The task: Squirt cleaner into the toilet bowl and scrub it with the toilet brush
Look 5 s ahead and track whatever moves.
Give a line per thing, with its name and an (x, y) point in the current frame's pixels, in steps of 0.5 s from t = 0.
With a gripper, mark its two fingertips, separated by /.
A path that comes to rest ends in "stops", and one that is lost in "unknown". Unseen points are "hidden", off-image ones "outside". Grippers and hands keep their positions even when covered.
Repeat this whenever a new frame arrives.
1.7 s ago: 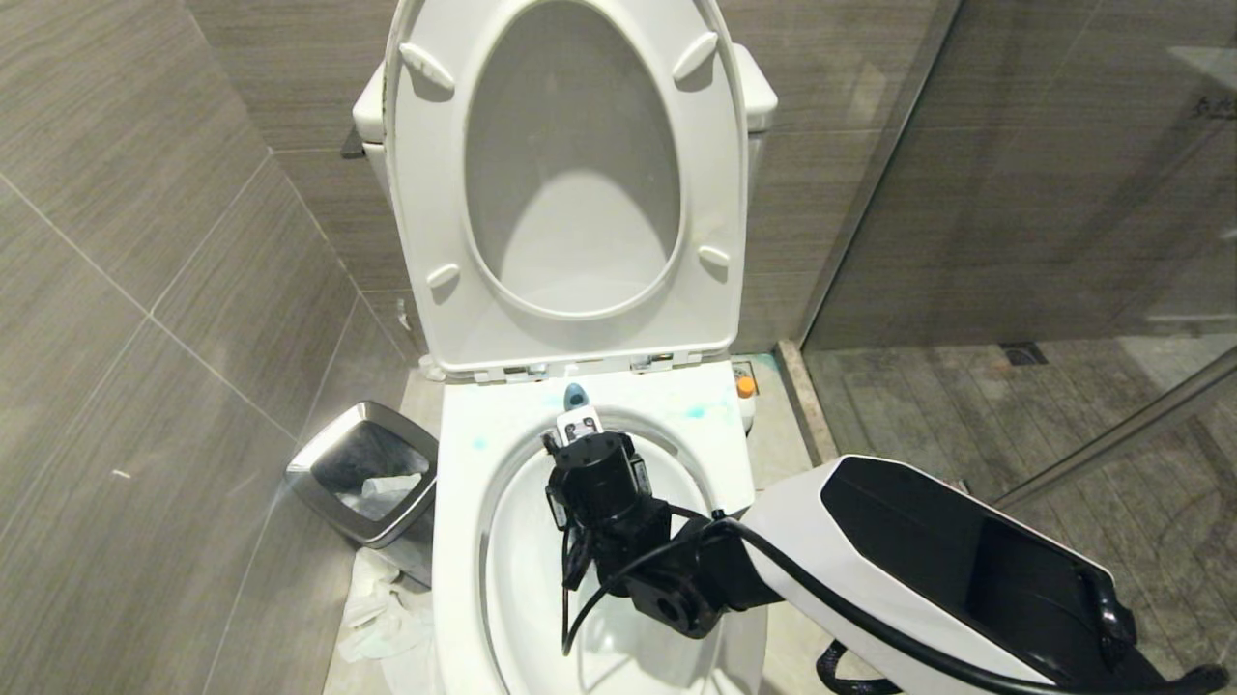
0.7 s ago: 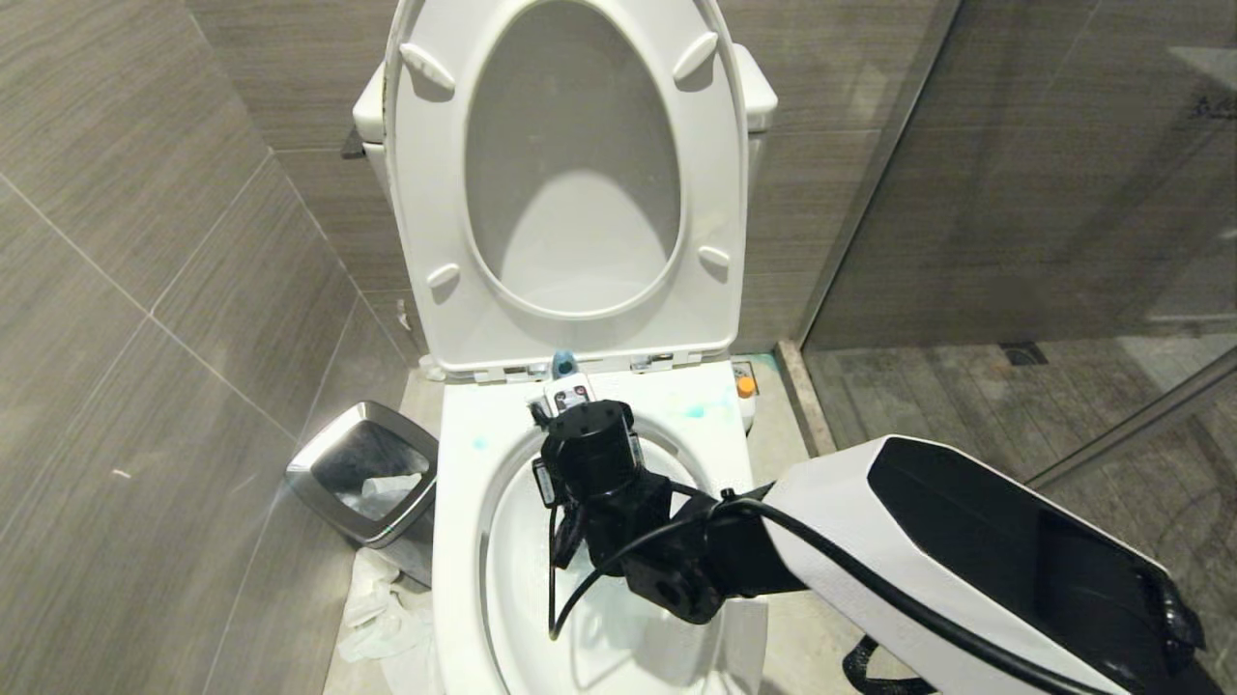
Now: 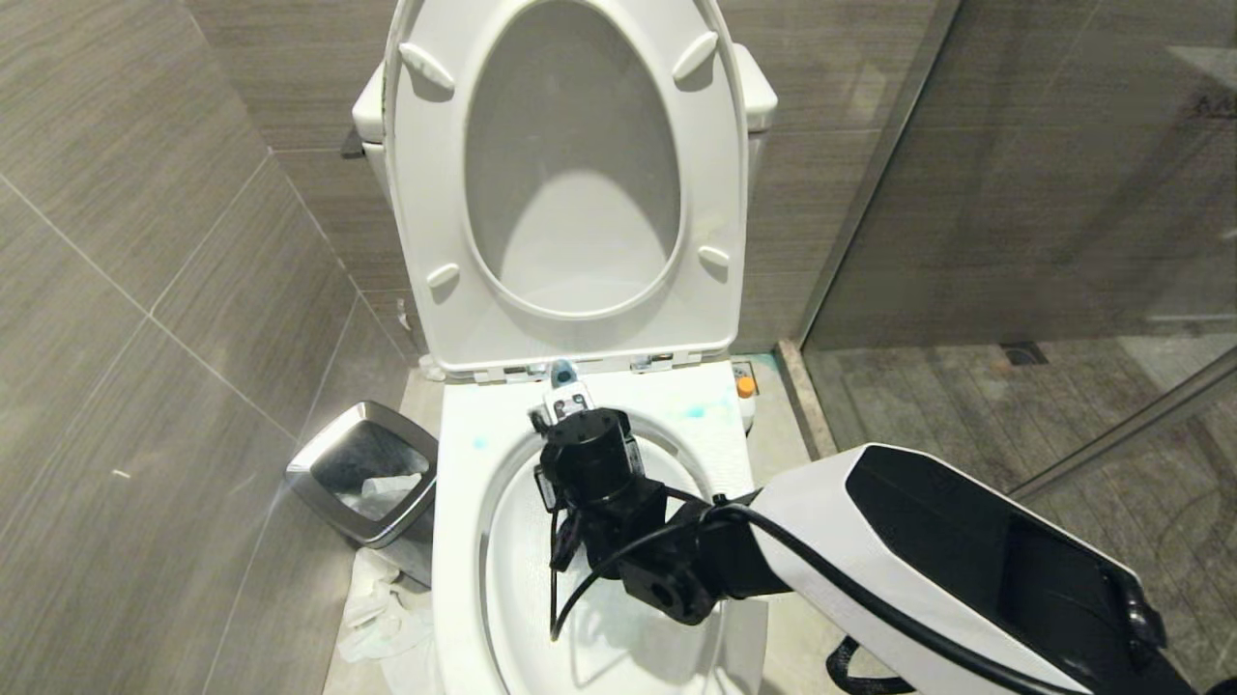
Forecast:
blue toilet brush with black bristles: (584, 458) (593, 434) (654, 369) (720, 301) (794, 246) (922, 284) (985, 340) (975, 396) (937, 421) (904, 436) (897, 434)
robot's right gripper: (574, 441)/(583, 438) (576, 419)/(587, 415) (615, 353)/(629, 348) (654, 311)/(668, 306) (775, 266)/(790, 263) (915, 259)/(929, 257) (981, 341)/(994, 340) (971, 384)/(982, 384) (936, 416)/(946, 416) (911, 421)/(920, 421) (902, 426)/(911, 425)

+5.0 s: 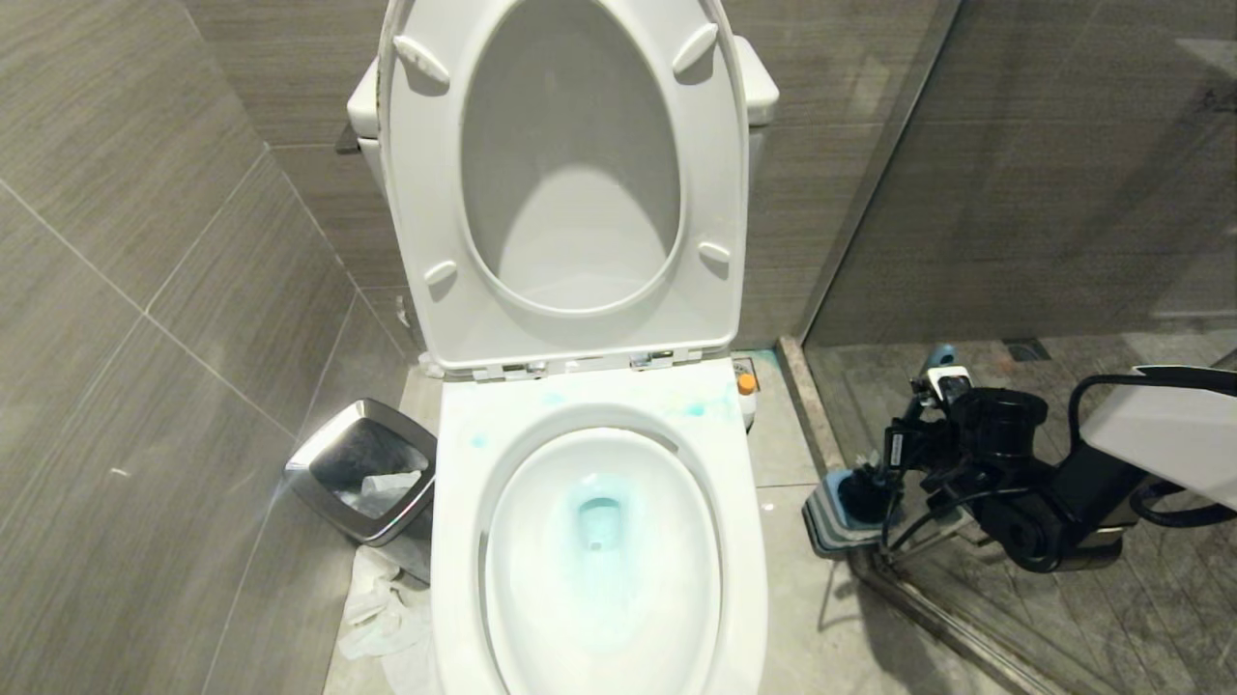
blue toilet brush with black bristles: (897, 434) (900, 431) (907, 447) (910, 453) stops
white toilet seat: (568, 160) (557, 129) stops
white toilet lid: (566, 154) (555, 124) stops
metal flush lever: (348, 141) (314, 101) stops
robot's right gripper: (902, 426)/(911, 425) (902, 432)/(911, 432) (919, 456)/(920, 456) (913, 497)/(955, 490) (933, 528)/(1008, 512) (1021, 440)/(1026, 439) (1120, 375)/(1122, 375) outside outside outside outside

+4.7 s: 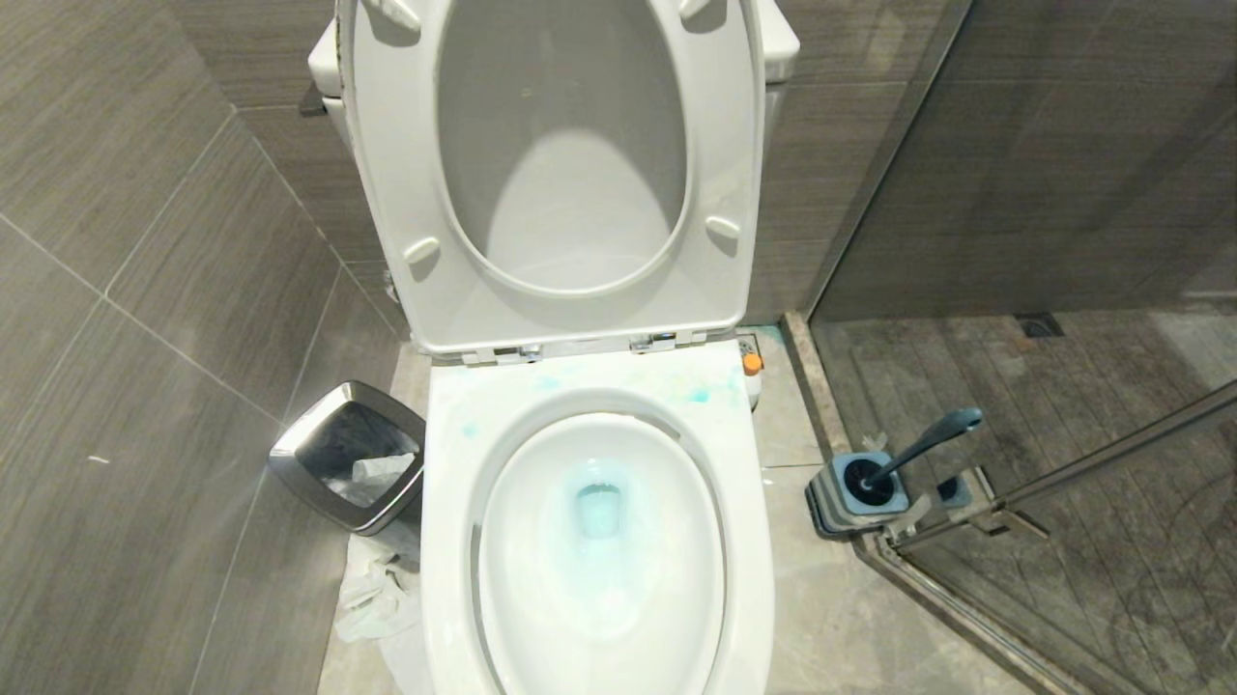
robot's left gripper: outside outside outside outside outside outside outside (41, 96)/(46, 97) outside (259, 32)/(262, 32) (294, 56)/(296, 56)

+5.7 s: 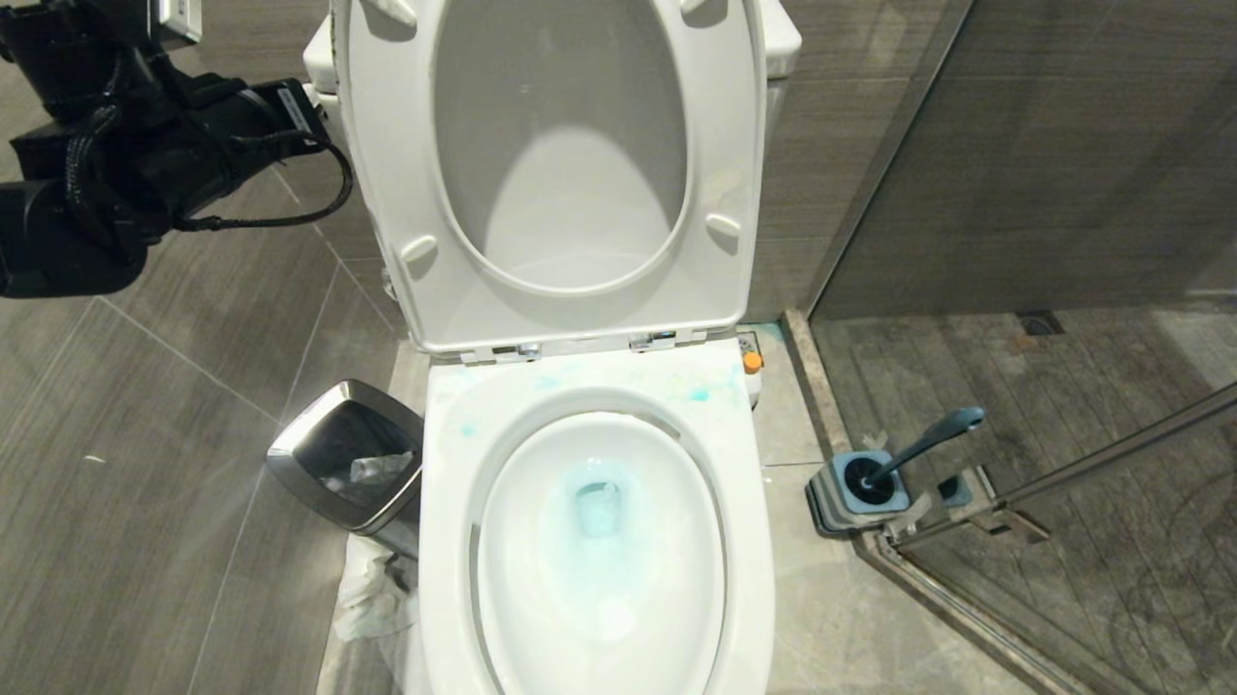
robot's left gripper: (332, 90)/(334, 89) (361, 135)/(363, 135) (383, 180)/(385, 179) (375, 151)/(377, 151) outside outside outside outside outside outside (406, 39)/(408, 39)

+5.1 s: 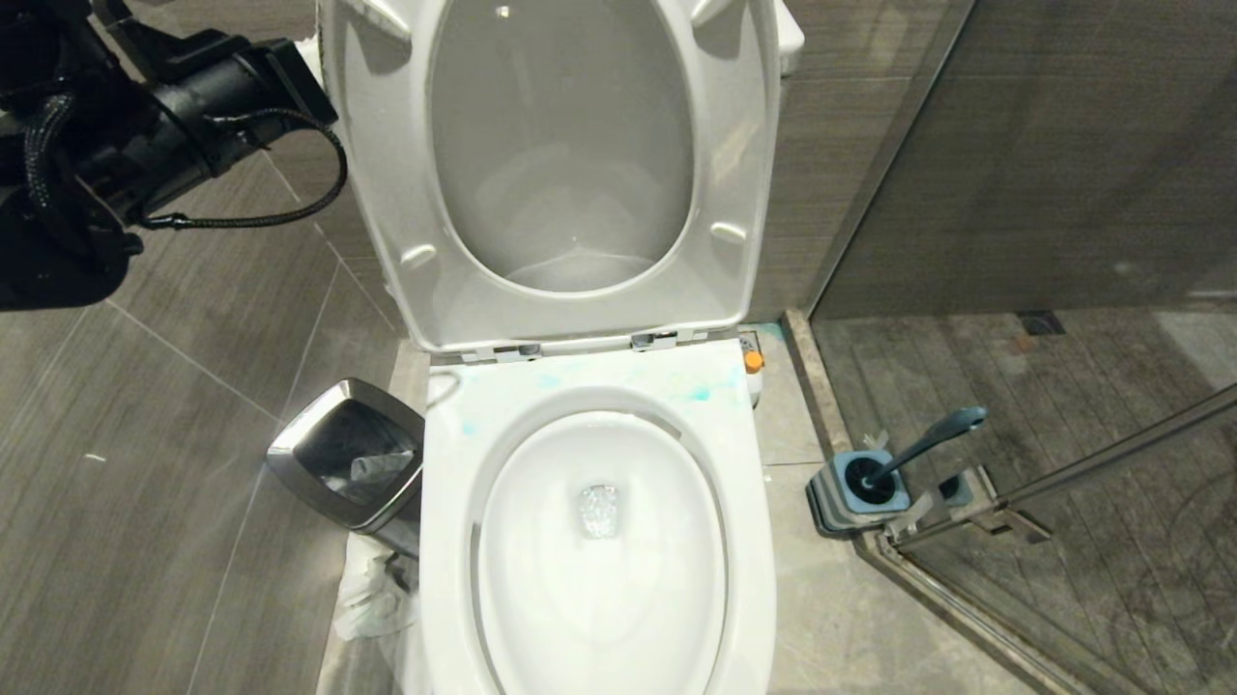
blue toilet brush with black bristles: (912, 454) (912, 454) (912, 454) (910, 456) (899, 468) (888, 479) stops
white toilet seat: (557, 127) (555, 177) (560, 286) (570, 366) (577, 393) (584, 420) (590, 445) (592, 465) (594, 488) (598, 528) (601, 549)
white toilet lid: (555, 122) (553, 150) (554, 187) (558, 211) (567, 251) (576, 292) (580, 318) (582, 334) (587, 371) (597, 476) (603, 532)
metal flush lever: hidden hidden hidden (316, 104) (340, 134) (364, 164) (375, 178) stops
robot's left gripper: (406, 52)/(408, 52) (382, 183)/(383, 183) (243, 364)/(244, 364) (121, 285)/(122, 283) (120, 334)/(122, 333) (146, 319)/(149, 318) (211, 284)/(213, 284) (400, 229)/(402, 229) (500, 365)/(502, 365) (490, 485)/(492, 485) (501, 499)/(503, 498)

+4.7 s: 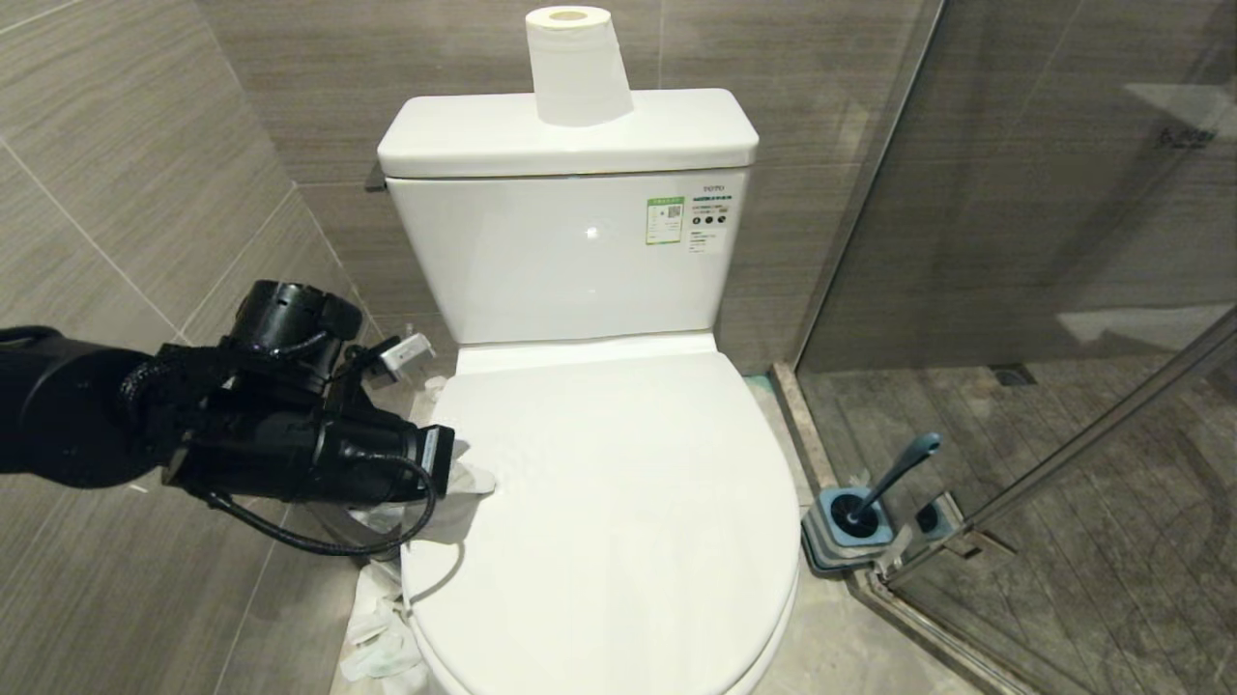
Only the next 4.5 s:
robot's left gripper: (496, 487)/(497, 487) (501, 511)/(503, 510) (496, 506)/(498, 505) (494, 477)/(496, 476) (490, 516)/(492, 516) (491, 517)/(493, 517) (462, 399)/(464, 399) (321, 370)/(324, 370) (195, 296)/(198, 296) outside

